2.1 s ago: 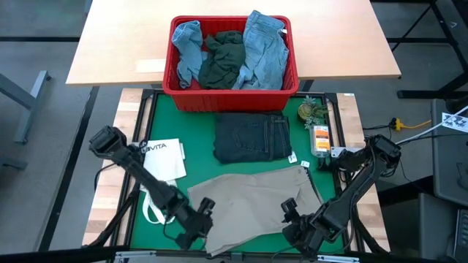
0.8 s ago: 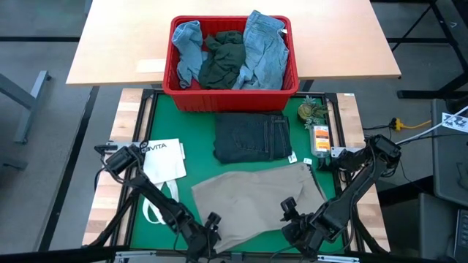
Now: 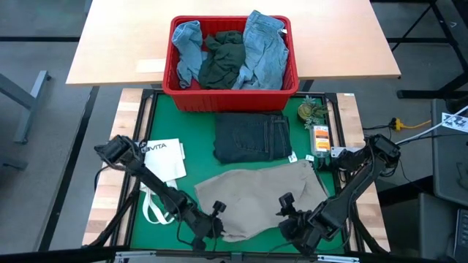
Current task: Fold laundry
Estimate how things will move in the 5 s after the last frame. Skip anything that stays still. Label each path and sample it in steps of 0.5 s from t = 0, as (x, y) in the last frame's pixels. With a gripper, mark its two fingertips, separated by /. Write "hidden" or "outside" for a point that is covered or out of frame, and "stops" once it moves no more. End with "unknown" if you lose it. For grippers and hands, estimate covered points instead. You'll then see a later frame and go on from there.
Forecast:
left gripper: (222, 233)/(220, 236) (239, 209)/(237, 212) (242, 205)/(240, 208) (242, 205)/(241, 207) (242, 205)/(241, 207) (242, 205)/(241, 207) (242, 205)/(241, 207) (244, 205)/(242, 208) (244, 205)/(242, 208) (225, 205)/(223, 209) (215, 206)/(213, 209)
right gripper: (277, 214)/(282, 226) (260, 202)/(264, 219) (247, 205)/(251, 220) (246, 206)/(249, 220) (250, 202)/(253, 217) (250, 203)/(253, 217) (248, 206)/(250, 218) (248, 208)/(249, 216) (250, 210)/(251, 213) stops

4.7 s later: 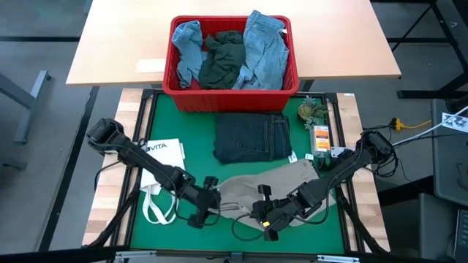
beige trousers: (265, 196) (264, 197) (261, 197) (258, 197) (259, 203) (269, 205) (273, 204) (279, 199) (285, 194) (287, 193) (288, 191)
left gripper: (219, 205)/(217, 209) (213, 206)/(211, 210) (210, 204)/(209, 208) (208, 203)/(206, 206) (208, 209)/(206, 212) (225, 203)/(223, 206) (247, 186)/(245, 189) (260, 174)/(257, 177) (268, 165)/(266, 168) (269, 159)/(266, 163) (270, 157)/(267, 164)
right gripper: (251, 212)/(252, 216) (251, 212)/(252, 216) (250, 216)/(251, 220) (249, 221)/(250, 224) (260, 238)/(262, 242) (278, 245)/(280, 248) (292, 231)/(293, 234) (303, 217)/(305, 220) (313, 206)/(314, 209) (315, 204)/(315, 208) (316, 203)/(317, 210)

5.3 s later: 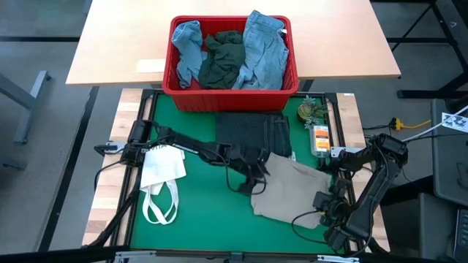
beige trousers: (289, 191) (289, 191) (287, 191) (282, 196) (278, 200) (278, 200) (278, 200) (278, 200) (260, 194) (243, 193) (241, 193)
left gripper: (270, 164)/(267, 175) (263, 183)/(262, 196) (260, 193)/(258, 203) (251, 196)/(247, 204) (242, 197)/(237, 207) (250, 197)/(243, 208) (253, 195)/(245, 207) (247, 198)/(243, 205) (237, 193)/(234, 197) (224, 189)/(222, 193) (220, 183)/(217, 193)
right gripper: (316, 202)/(317, 212) (311, 203)/(312, 214) (296, 212)/(298, 223) (287, 221)/(291, 231) (279, 221)/(283, 232) (286, 219)/(290, 229) (295, 217)/(298, 227) (300, 216)/(303, 226) (299, 219)/(302, 229) (288, 213)/(291, 223) (278, 196)/(281, 207)

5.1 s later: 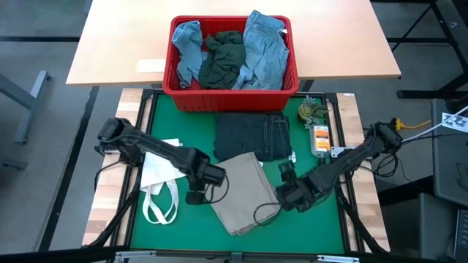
left gripper: (220, 182)/(216, 194) (213, 193)/(208, 204) (210, 197)/(205, 208) (208, 200)/(205, 210) (207, 203)/(205, 213) (207, 203)/(205, 213) (210, 206)/(210, 215) (215, 209)/(215, 216) (220, 209)/(220, 213) stops
right gripper: (276, 192)/(279, 204) (274, 182)/(278, 194) (273, 176)/(276, 188) (268, 170)/(271, 181) (262, 169)/(265, 180) (261, 171)/(264, 180) (259, 173)/(262, 179) (259, 173)/(260, 178) stops

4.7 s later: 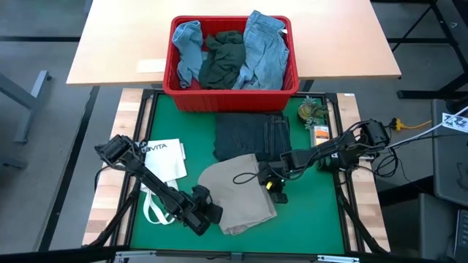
beige trousers: (238, 194) (236, 192) (237, 189) (241, 180) (245, 165) (251, 140) (254, 130) (253, 130) stops
left gripper: (222, 209)/(222, 212) (219, 207)/(219, 210) (219, 196)/(219, 199) (228, 181)/(228, 184) (238, 164)/(238, 167) (244, 141)/(244, 144) (245, 128)/(245, 131) (241, 129)/(241, 132) (237, 130)/(237, 135) (234, 132)/(234, 139) (233, 130)/(234, 139)
right gripper: (257, 174)/(258, 177) (257, 174)/(258, 177) (259, 169)/(260, 172) (262, 163)/(263, 166) (266, 154)/(267, 157) (271, 135)/(272, 138) (276, 124)/(277, 127) (274, 126)/(276, 129) (272, 127)/(274, 132) (273, 127)/(275, 135) (270, 122)/(272, 131)

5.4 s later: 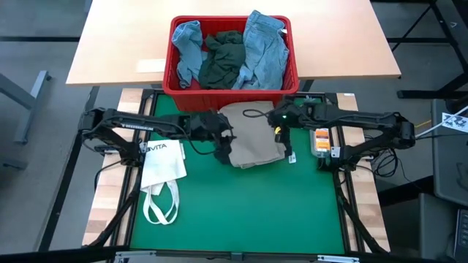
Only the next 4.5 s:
left gripper: (233, 128)/(235, 138) (238, 142)/(238, 152) (237, 145)/(237, 153) (235, 145)/(235, 153) (234, 153)/(235, 162) (234, 160)/(235, 169) (234, 161)/(235, 170) (236, 162)/(236, 171) (240, 162)/(240, 170) (242, 161)/(242, 169)
right gripper: (267, 117)/(270, 128) (259, 126)/(261, 135) (256, 131)/(258, 138) (264, 129)/(266, 138) (265, 141)/(268, 150) (264, 154)/(267, 163) (263, 159)/(266, 167) stops

